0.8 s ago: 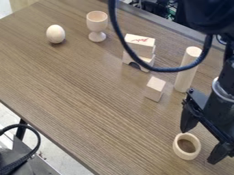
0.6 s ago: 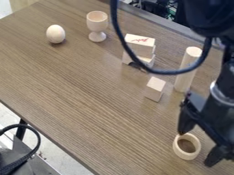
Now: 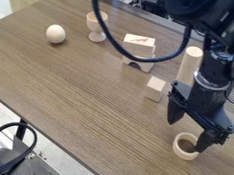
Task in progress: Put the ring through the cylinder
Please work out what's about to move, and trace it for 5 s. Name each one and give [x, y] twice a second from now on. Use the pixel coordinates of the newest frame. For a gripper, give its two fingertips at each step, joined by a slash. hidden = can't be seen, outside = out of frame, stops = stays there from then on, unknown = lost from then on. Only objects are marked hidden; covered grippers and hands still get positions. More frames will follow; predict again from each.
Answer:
wooden ring: [187, 147] [187, 147] [187, 147] [187, 146] [186, 146] [202, 128] [209, 104] [210, 82] [211, 66] [208, 54] [205, 48]
black robot gripper: [171, 123]/[197, 151] [172, 125]/[198, 151] [174, 129]/[200, 155] [175, 134]/[200, 158] [176, 134]/[198, 157] [192, 118]/[217, 139] [197, 95]/[224, 113] [197, 75]/[226, 90] [197, 60]/[226, 73] [194, 49]/[223, 60] [192, 44]/[220, 53]

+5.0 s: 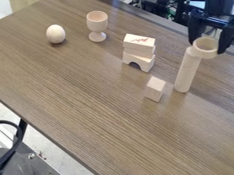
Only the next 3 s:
wooden ring: [205, 48] [203, 46] [201, 44] [199, 44] [195, 44] [191, 44] [190, 44]
tall wooden cylinder: [188, 69] [187, 69] [183, 68] [181, 67] stops
black robot gripper: [192, 44]/[220, 53] [190, 42]/[217, 51] [189, 41]/[215, 49] [186, 41]/[213, 49] [182, 41]/[209, 49] [179, 40]/[205, 48] [178, 40]/[205, 48]

